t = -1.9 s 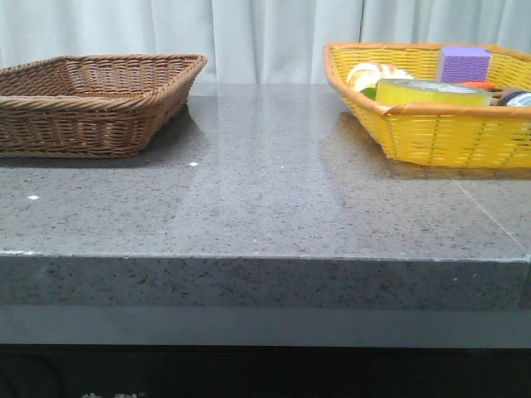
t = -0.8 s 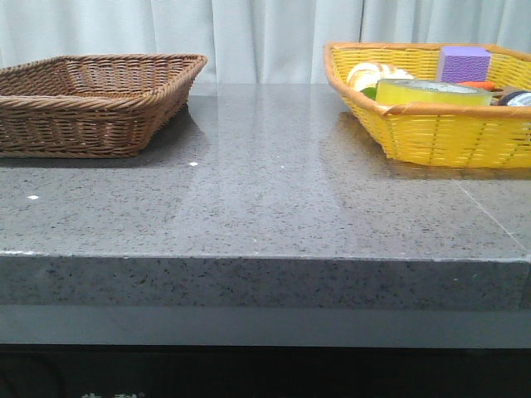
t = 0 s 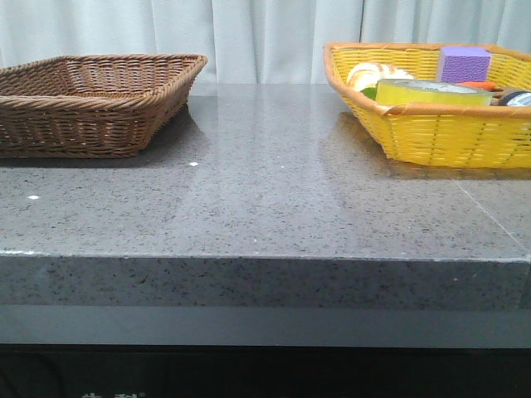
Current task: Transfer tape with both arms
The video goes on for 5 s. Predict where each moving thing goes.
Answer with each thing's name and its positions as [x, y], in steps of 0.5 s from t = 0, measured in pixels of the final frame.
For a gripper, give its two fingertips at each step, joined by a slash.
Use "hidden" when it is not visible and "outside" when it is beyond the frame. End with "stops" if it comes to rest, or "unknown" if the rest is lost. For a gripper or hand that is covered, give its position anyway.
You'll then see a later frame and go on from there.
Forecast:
yellow tape roll: [433, 105] [433, 105] [433, 105] [433, 105] [433, 105] [433, 105] [432, 102] [427, 86] [411, 24] [269, 24] [247, 124]
robot's right gripper: outside outside outside outside outside [470, 30]/[521, 34] [431, 90]/[473, 90] [441, 112]/[460, 111] [444, 5]/[463, 5] [282, 16]/[301, 16] [266, 116]/[282, 111]

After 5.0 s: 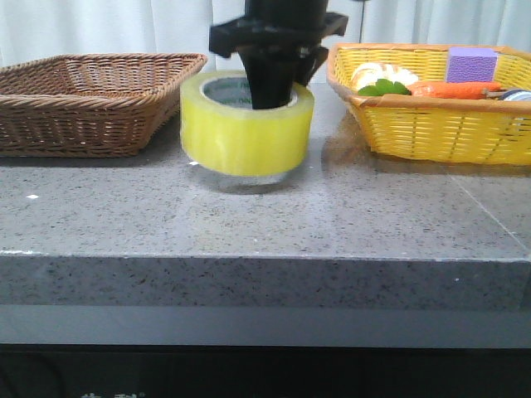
yellow tape roll: [246, 124] [250, 147] [251, 152] [251, 152] [251, 152] [251, 152] [251, 152] [251, 152] [251, 152] [251, 152] [257, 130]
robot's left gripper: outside outside outside outside outside outside outside [194, 31]/[212, 47] [263, 108]/[281, 124] [266, 155]/[282, 171] [269, 159]/[276, 165]
robot's right gripper: [266, 114]/[282, 109] [271, 144]/[288, 137] [263, 92]/[294, 83] outside outside outside stops

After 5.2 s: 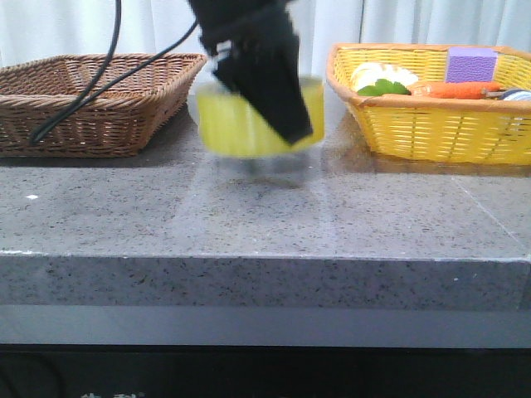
yellow tape roll: [261, 117] [190, 3] [111, 45] [92, 82] [95, 95] stops
robot's left gripper: [274, 128]/[281, 133] outside [112, 30]/[124, 30] [109, 81]/[131, 83] [95, 25]/[124, 24] outside outside outside stops

